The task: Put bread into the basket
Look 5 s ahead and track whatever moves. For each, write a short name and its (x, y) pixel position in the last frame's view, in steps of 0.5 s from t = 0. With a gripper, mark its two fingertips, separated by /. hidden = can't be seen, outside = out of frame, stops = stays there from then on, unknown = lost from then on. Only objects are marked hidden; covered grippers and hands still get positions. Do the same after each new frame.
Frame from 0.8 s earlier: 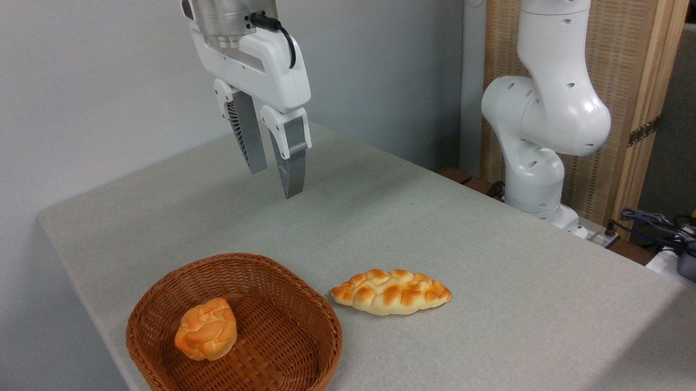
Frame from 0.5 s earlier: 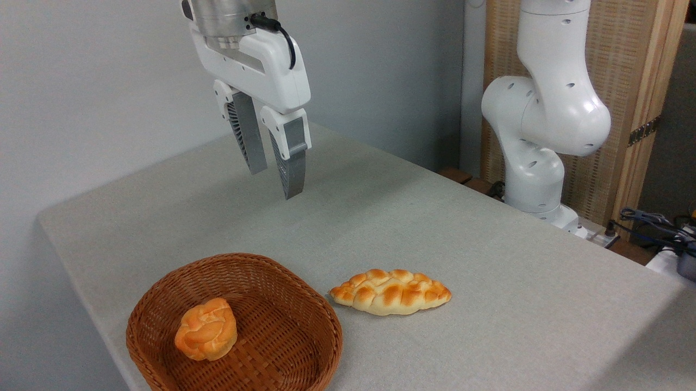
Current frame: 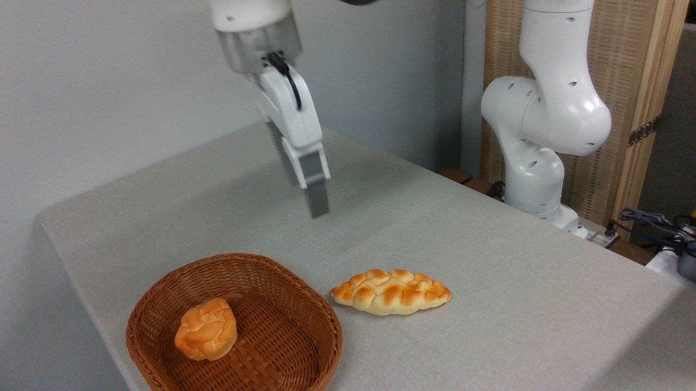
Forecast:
long braided bread loaf: (390, 292) (390, 292) (390, 292) (390, 292) (357, 262) (323, 231) (237, 276) (220, 284) (215, 277) (217, 288) (226, 314)
robot gripper: (320, 215)/(297, 184) (370, 275)/(369, 231) (372, 294)/(375, 254) (375, 314)/(382, 277) (346, 280)/(348, 249) (316, 245)/(314, 220) (233, 288)/(231, 261) (217, 298)/(213, 265) (214, 296)/(206, 254) (231, 272)/(214, 231) (261, 236)/(233, 203)

